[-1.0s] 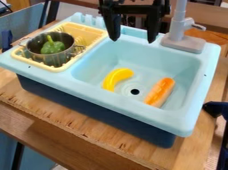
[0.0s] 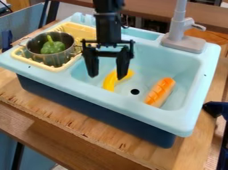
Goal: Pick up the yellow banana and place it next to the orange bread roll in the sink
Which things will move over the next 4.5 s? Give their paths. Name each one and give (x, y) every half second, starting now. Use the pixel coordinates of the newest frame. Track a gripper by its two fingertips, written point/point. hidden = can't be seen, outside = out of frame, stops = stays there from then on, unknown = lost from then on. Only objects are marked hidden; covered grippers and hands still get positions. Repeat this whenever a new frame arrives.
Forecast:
yellow banana: (116, 78) (125, 82) (133, 77) (142, 63) (145, 76) (132, 78) (138, 75) (143, 78) (143, 84) (143, 84)
black robot gripper: (93, 77)/(120, 79) (109, 85)/(134, 92) (112, 87)/(127, 92) (116, 76)/(130, 80) (119, 91)/(134, 95) (108, 91)/(123, 94) (115, 89)/(129, 92) (121, 92)/(136, 96) (118, 87)/(139, 92) (112, 60)/(143, 67)

